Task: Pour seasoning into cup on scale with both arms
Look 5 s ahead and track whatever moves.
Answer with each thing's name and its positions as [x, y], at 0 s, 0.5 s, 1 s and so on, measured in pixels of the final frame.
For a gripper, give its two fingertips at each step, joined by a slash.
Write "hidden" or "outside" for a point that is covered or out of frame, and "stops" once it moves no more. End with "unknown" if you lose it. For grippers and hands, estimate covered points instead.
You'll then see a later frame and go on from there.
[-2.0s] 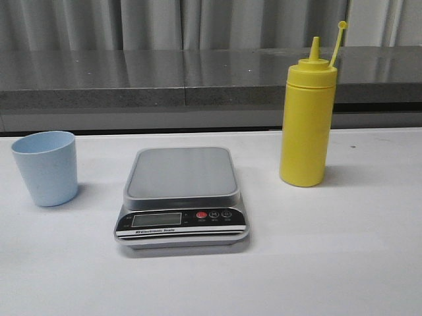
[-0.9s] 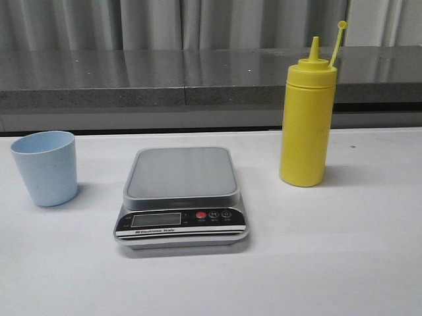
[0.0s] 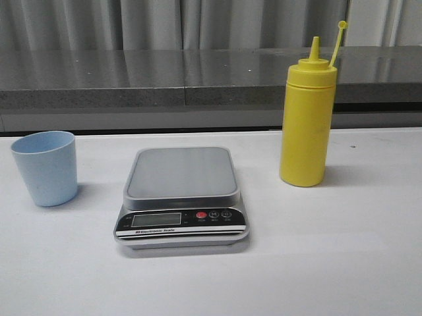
light blue cup: [47, 169] [47, 169] [47, 169] [46, 168] [44, 167] [42, 166] [62, 120] [112, 102] [173, 121] [188, 132] [192, 142]
robot's left gripper: outside outside outside outside/[15, 139] outside/[19, 152] [3, 155]/[5, 155] [13, 103]/[15, 103] [107, 56]/[109, 56] [159, 84]/[161, 84] [160, 118]/[166, 118] [148, 106]/[170, 103]

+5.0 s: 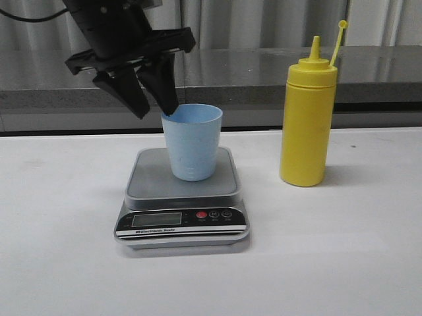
robot's left gripper: [148, 106]/[170, 103] [134, 25]/[137, 25] outside outside outside outside stops
robot's right gripper: outside outside outside outside outside outside outside outside [366, 90]/[418, 87] [315, 116]/[358, 113] [289, 122]/[327, 121]

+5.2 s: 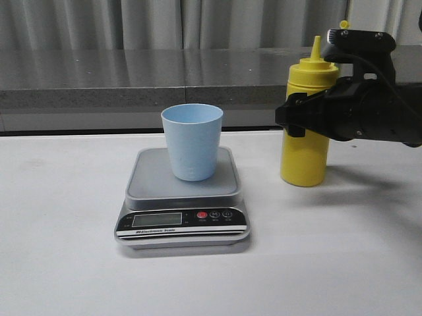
yellow squeeze bottle: [308, 119] [313, 118] [311, 109] [307, 94] [283, 91] [291, 91] [286, 80] [278, 62] [280, 45] [304, 22] [316, 28]
robot's right gripper: [283, 117]/[320, 117] [284, 121]/[315, 121] [284, 113]/[315, 109] [286, 112]/[311, 95] [268, 112]/[282, 84] [286, 112]/[279, 79] [288, 106]/[271, 74] [275, 71]/[255, 38] [258, 74]/[252, 36] [275, 33]/[300, 10] [292, 27]/[319, 14]

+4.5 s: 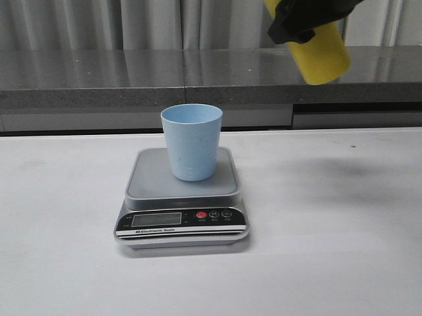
yellow squeeze bottle: [304, 22] [316, 28] [326, 52] [334, 88] [324, 103] [321, 112] [318, 121] [318, 126] stops
robot's right gripper: [275, 33]/[300, 10] [292, 27]/[319, 14] [302, 71]/[329, 59] [304, 95]/[334, 90] [293, 108]/[322, 105] [291, 114]/[320, 112] [289, 120]/[322, 116] [291, 119]/[326, 116] [317, 109]/[356, 107] [410, 67]/[414, 67] outside

